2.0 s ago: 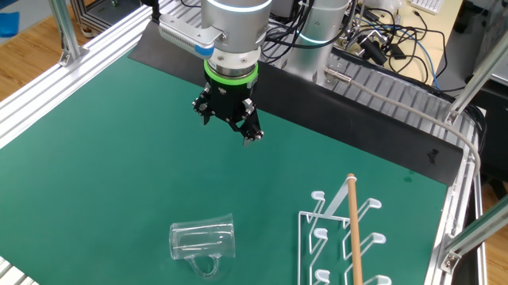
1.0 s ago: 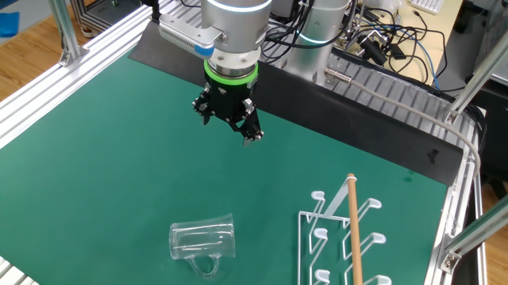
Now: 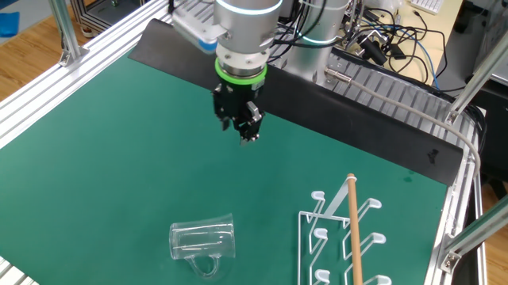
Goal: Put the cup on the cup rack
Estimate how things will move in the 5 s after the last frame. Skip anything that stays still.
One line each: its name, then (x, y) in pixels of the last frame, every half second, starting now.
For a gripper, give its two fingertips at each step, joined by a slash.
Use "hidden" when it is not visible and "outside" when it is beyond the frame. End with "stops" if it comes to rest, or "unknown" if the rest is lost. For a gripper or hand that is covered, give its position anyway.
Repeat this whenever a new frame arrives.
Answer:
gripper: (246, 144)/(227, 127) (251, 137)/(250, 135) (263, 135)/(263, 135) (270, 135)/(270, 135) (275, 133)/(275, 133) (281, 129)/(281, 129) (283, 130)/(283, 130) (279, 139)/(279, 139) (260, 161)/(260, 161) (249, 167)/(249, 167) (238, 175)/(238, 174)

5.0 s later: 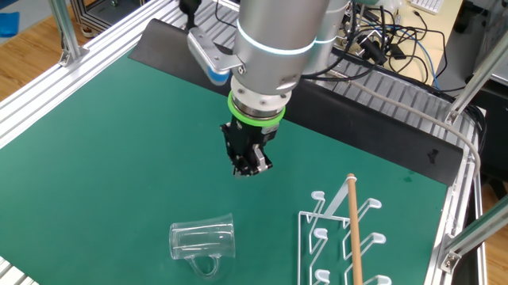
gripper: (238, 175)/(238, 174) (236, 181)/(231, 172) (225, 198)/(214, 173) (216, 216)/(200, 176) (217, 213)/(204, 179) (218, 214)/(205, 183) (218, 215)/(204, 182) (218, 216)/(203, 181) (218, 215)/(203, 182) (217, 212)/(205, 186) (217, 229)/(205, 197)

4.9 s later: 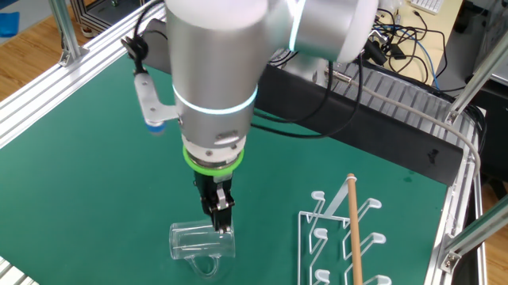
gripper: (217, 226)/(206, 197) (207, 239)/(196, 204) (205, 242)/(195, 207) (204, 247)/(196, 213) (204, 249)/(196, 216) (202, 251)/(194, 219) (199, 255)/(192, 223) (200, 258)/(194, 227) (202, 264)/(195, 226) (202, 263)/(195, 226) (201, 264)/(195, 234)

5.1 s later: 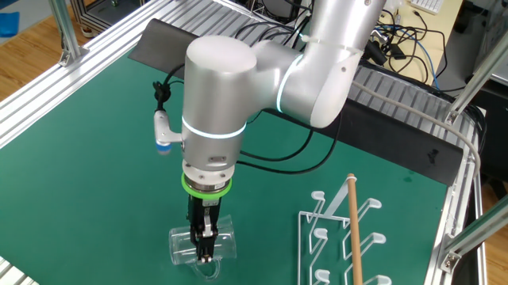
clear glass mug: (203, 245) (204, 242) (208, 239) (218, 227) (229, 217) (240, 212) (251, 204) (256, 201) stops
gripper: (201, 261)/(195, 233) (202, 257)/(196, 229) (208, 256)/(202, 227) (216, 244)/(209, 215) (230, 233)/(224, 205) (248, 224)/(241, 196) (253, 216)/(246, 189) (258, 218)/(249, 191) (259, 218)/(248, 191) stops

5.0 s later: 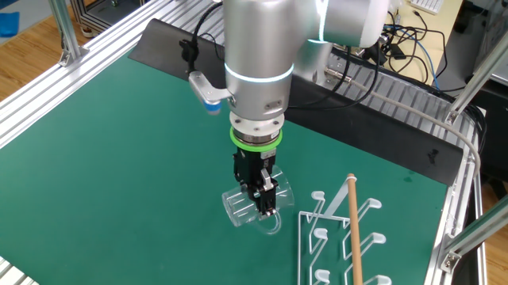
clear glass mug: (260, 200) (267, 203) (274, 202) (279, 201) (285, 202) (287, 202) (290, 203) (295, 204) (296, 200) (291, 198) (301, 199)
gripper: (262, 217)/(246, 193) (270, 220)/(253, 194) (276, 218)/(259, 193) (280, 216)/(265, 190) (287, 217)/(272, 191) (290, 218)/(275, 192) (293, 217)/(278, 192) (299, 217)/(283, 193) (302, 212)/(284, 190) (291, 203)/(276, 181) (308, 224)/(294, 197)

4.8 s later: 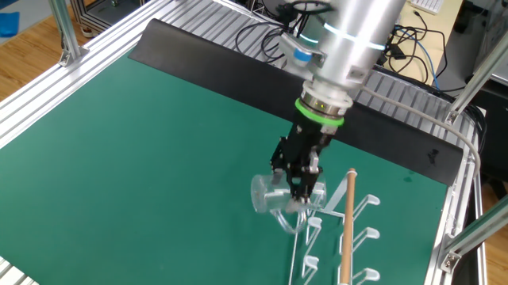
clear glass mug: (288, 197) (320, 202) (299, 209) (298, 210) (302, 208) (302, 209) (301, 209) (300, 208) (299, 207) (302, 204) (304, 201)
white wire cup rack with wooden handle: (337, 241) (358, 248) stops
gripper: (292, 208)/(277, 185) (329, 213)/(314, 186) (303, 225)/(289, 198) (311, 222)/(297, 194) (306, 222)/(292, 194) (306, 223)/(292, 194) (307, 223)/(293, 194) (305, 223)/(290, 194) (305, 222)/(290, 193) (305, 218)/(290, 189) (309, 215)/(294, 186)

